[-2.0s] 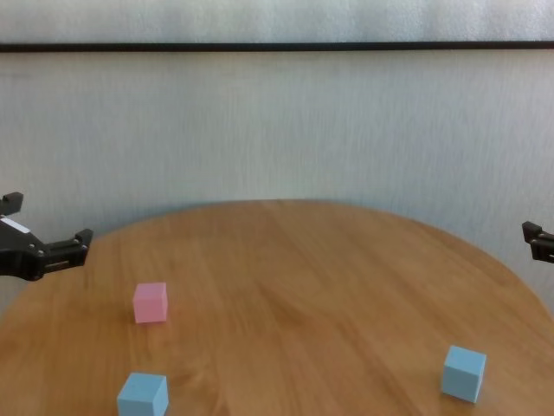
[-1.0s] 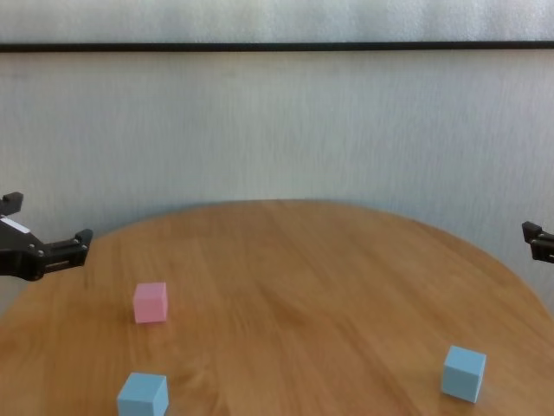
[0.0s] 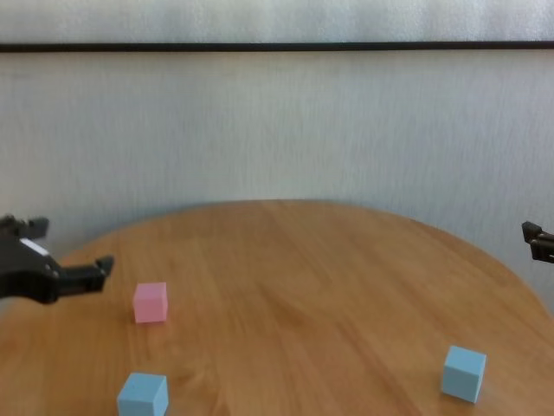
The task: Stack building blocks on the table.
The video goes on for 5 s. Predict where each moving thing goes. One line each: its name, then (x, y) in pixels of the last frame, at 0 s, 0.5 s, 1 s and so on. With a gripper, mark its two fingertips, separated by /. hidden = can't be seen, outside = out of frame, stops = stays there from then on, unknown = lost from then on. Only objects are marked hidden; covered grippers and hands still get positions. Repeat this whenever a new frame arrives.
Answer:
robot's left gripper: (50, 220)/(109, 255) (68, 282)/(124, 315) (70, 310)/(126, 338) (83, 321)/(139, 350) (99, 321)/(159, 351) (99, 324)/(162, 356) (105, 329)/(170, 358) (110, 336)/(177, 365) (116, 344)/(181, 374) (124, 349)/(189, 378) (119, 352)/(185, 380)

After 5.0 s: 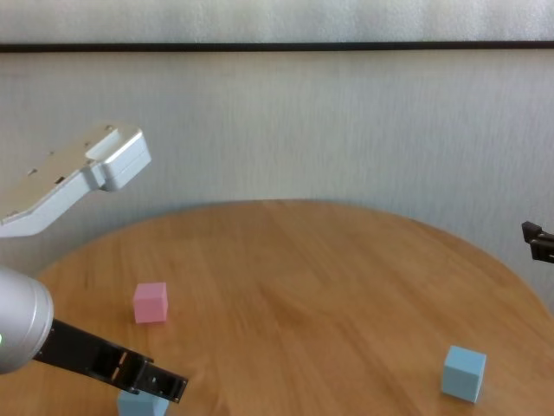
light blue cube: (143, 399) (140, 399) (137, 399) (137, 399) (137, 399) (135, 397) (132, 394) (128, 391) (142, 374) (176, 330) (247, 331)
robot's left gripper: (119, 352)/(185, 380) (112, 356)/(178, 384) (111, 352)/(176, 381) (111, 356)/(176, 385) (111, 360)/(176, 388) (115, 361)/(170, 385) (125, 365)/(161, 381) (133, 361)/(159, 373) (150, 339)/(174, 353) (194, 308)/(215, 325) (253, 303)/(272, 321)

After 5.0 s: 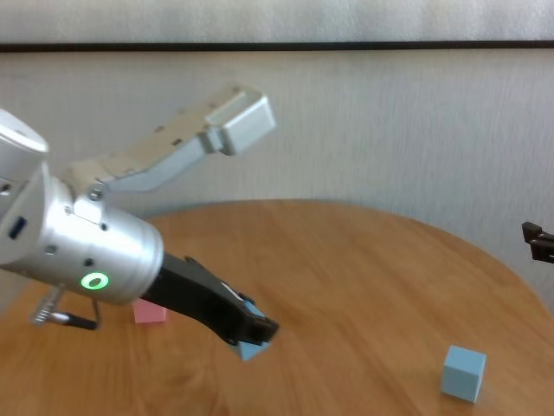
light blue cube: (247, 331) (263, 354) (266, 348) (269, 355) stops
robot's left gripper: (253, 303)/(272, 321) (279, 319)/(298, 338) (285, 321)/(303, 340) (283, 318)/(305, 342) (273, 294)/(308, 329) (201, 208)/(252, 245) (71, 173)/(134, 206) (32, 163)/(99, 194) (35, 165)/(101, 197) stops
robot's right gripper: (522, 226)/outside (522, 226)/outside (522, 226)/outside (522, 226)/outside (522, 226)/outside (522, 226)/outside (522, 226)/outside (522, 226)/outside (511, 238)/outside (486, 272)/(540, 244) (473, 319)/(520, 287)

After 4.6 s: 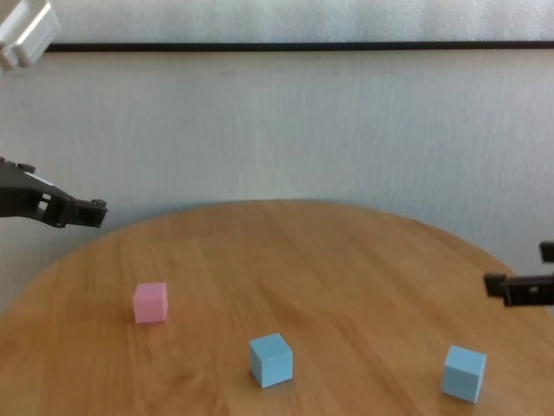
light blue cube: (464, 374) (464, 374) (464, 374) (464, 374) (464, 374) (464, 374) (464, 374) (464, 374) (464, 373) (457, 365) (414, 331)
robot's right gripper: (482, 281)/(535, 252) (472, 328)/(518, 295) (465, 359)/(506, 320) (451, 363)/(487, 323) (442, 367)/(476, 327) (436, 376)/(469, 335) (434, 383)/(467, 342) (434, 383)/(467, 344) (436, 378)/(463, 347) (437, 368)/(453, 348) (392, 339)/(405, 324)

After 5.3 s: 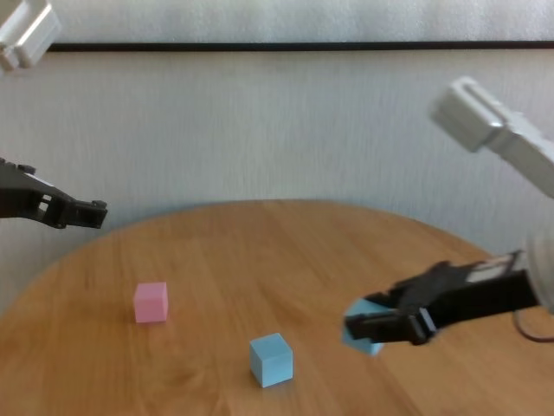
light blue cube: (365, 326) (322, 338) (300, 339) (291, 332) (282, 326) (276, 325) (271, 327) stops
robot's right gripper: (348, 328)/(362, 313) (296, 336)/(312, 321) (269, 330)/(287, 315) (261, 327)/(279, 313) (258, 326)/(276, 312) (251, 325)/(270, 312) (246, 332)/(265, 318) (244, 328)/(263, 315) (243, 328)/(263, 315) (239, 330)/(265, 312) (243, 300)/(287, 275)

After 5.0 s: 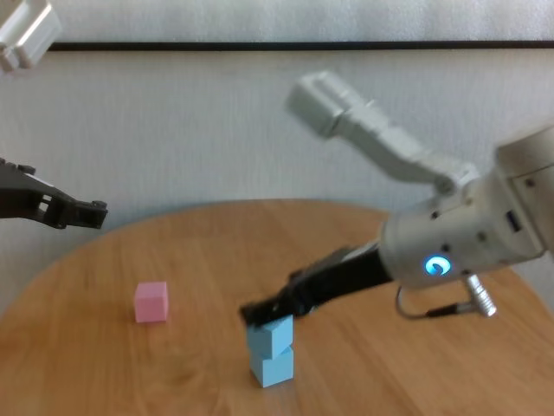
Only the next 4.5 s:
robot's left gripper: (37, 168)/(103, 200) (37, 168)/(103, 200) (45, 174)/(110, 206) (74, 200)/(139, 229) (102, 220)/(171, 241) (105, 224)/(176, 236) (101, 241)/(170, 249) (91, 254)/(159, 263) (93, 264)/(159, 271) (101, 265)/(167, 270)
robot's right gripper: (243, 300)/(287, 275) (305, 212)/(359, 197) (405, 153)/(462, 144) (436, 145)/(494, 136) (430, 145)/(488, 136) stops

